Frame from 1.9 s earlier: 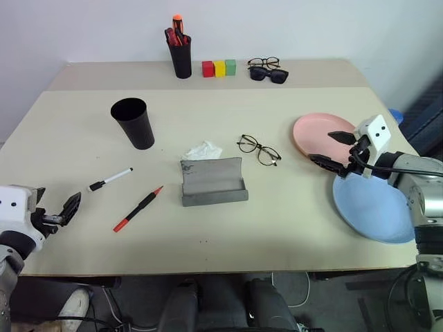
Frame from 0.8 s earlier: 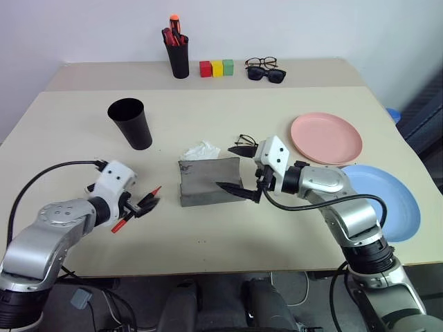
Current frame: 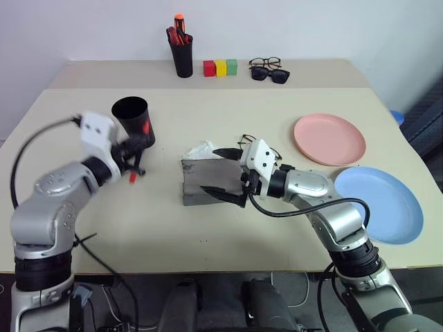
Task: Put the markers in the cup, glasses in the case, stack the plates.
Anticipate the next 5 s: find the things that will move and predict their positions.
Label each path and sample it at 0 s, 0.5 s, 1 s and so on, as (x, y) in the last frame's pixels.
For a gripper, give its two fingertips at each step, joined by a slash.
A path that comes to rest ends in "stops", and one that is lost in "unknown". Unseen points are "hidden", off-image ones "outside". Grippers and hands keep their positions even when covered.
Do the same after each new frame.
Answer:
red and black marker: (141, 149) (113, 68) (122, 103) (125, 126) (128, 124) (128, 124) hidden (128, 124) stops
white marker with black cap: hidden (110, 180) (105, 180) (100, 182) (102, 181) (108, 167) (138, 102) (109, 85) hidden hidden hidden
pink plate: (330, 138) (330, 138) (324, 135) (319, 133) stops
left gripper: (142, 136)/(148, 140) (106, 45)/(111, 48) (83, 50)/(100, 51) (65, 80)/(91, 84) (96, 163)/(118, 178) (115, 159)/(120, 164) (135, 89)/(143, 93) (103, 70)/(109, 71) (107, 71)/(129, 75) (122, 99)/(146, 110) (142, 136)/(164, 155)
right gripper: (212, 151)/(200, 186) (203, 91)/(176, 116) (203, 95)/(177, 121) (204, 100)/(179, 126) (198, 112)/(176, 143) (196, 125)/(178, 158) (193, 122)/(175, 156) (190, 111)/(168, 143) (197, 111)/(176, 142) (218, 121)/(200, 143) (243, 133)/(231, 145)

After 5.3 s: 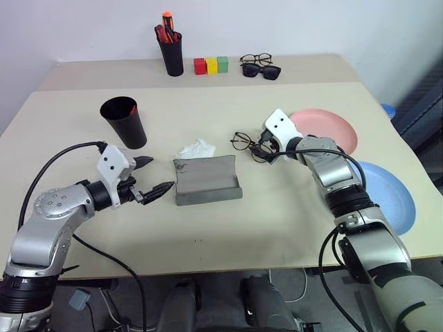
round-framed eyeglasses: (252, 147) (253, 146) (259, 142) (265, 138) (265, 138) (265, 138) (269, 136) (270, 136) (267, 137) (259, 145) (255, 151)
right gripper: (258, 141)/(249, 147) (257, 140)/(250, 147) (259, 136)/(255, 140) (264, 128)/(259, 135) (265, 128)/(260, 137) (266, 128)/(261, 139) (266, 127)/(264, 134) (269, 126)/(265, 133) (268, 130)/(263, 138) (259, 143)/(254, 152) (258, 141)/(253, 151)

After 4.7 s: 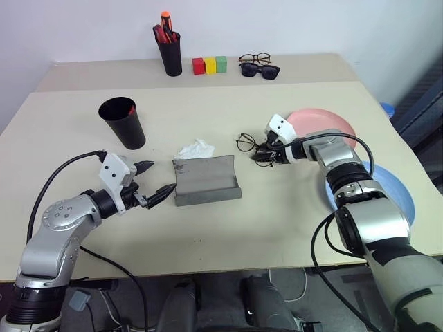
round-framed eyeglasses: (255, 149) (255, 153) (253, 156) (253, 156) (253, 156) (255, 155) (249, 149) (233, 139) (207, 166) (207, 179) (210, 184)
left gripper: (154, 163)/(176, 184) (156, 163)/(179, 184) (157, 163)/(179, 185) (156, 162)/(178, 184) (156, 165)/(178, 186) (155, 168)/(177, 189) (145, 167)/(168, 188) (123, 165)/(149, 183) (112, 167)/(139, 185) (119, 176)/(143, 195) (127, 168)/(149, 185)
right gripper: (255, 147)/(251, 158) (259, 137)/(254, 147) (263, 140)/(257, 147) (253, 148)/(246, 157) (250, 152)/(245, 160) (251, 153)/(248, 159) (247, 149)/(245, 154) (236, 138)/(233, 143) (209, 164)/(207, 170) (211, 177)/(208, 182) (214, 174)/(211, 184)

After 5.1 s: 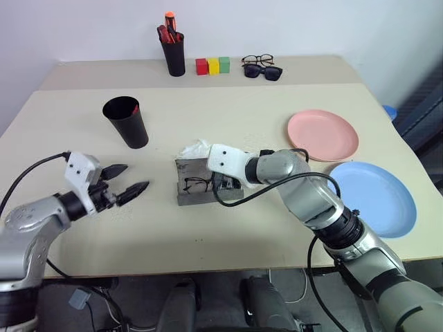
red and black marker: (132, 124) (134, 123) (134, 123) (134, 123) (134, 123) (141, 122) (136, 126) (134, 126) (131, 127) (131, 126) (141, 122)
gray glasses case: (208, 180) (209, 180) (214, 192) (216, 197) (216, 199) (220, 199) (216, 199) (215, 199) (213, 200) (213, 200) (220, 199)
pink plate: (323, 136) (326, 137) (326, 137) (326, 137) (326, 137) (344, 126) (384, 184) (377, 194) (373, 196) (373, 198) (383, 203)
crumpled white tissue: (199, 150) (199, 150) (201, 151) (201, 151) (201, 151) (206, 151) (201, 153) (199, 152) (196, 152) (212, 150) (278, 146)
left gripper: (128, 166)/(150, 182) (177, 151)/(185, 156) (192, 169)/(198, 175) (189, 174)/(195, 183) (179, 165)/(186, 176) (195, 171)/(202, 182) (211, 168)/(216, 179) (181, 168)/(188, 177) (148, 168)/(157, 176) (139, 171)/(149, 178) (181, 178)/(190, 187)
right gripper: (214, 174)/(211, 184) (227, 155)/(222, 175) (239, 145)/(233, 166) (267, 144)/(261, 159) (305, 149)/(300, 156) (325, 143)/(322, 150) (369, 198)/(365, 209) (311, 178)/(300, 194) (243, 160)/(236, 173) (221, 151)/(218, 157) (289, 147)/(286, 152)

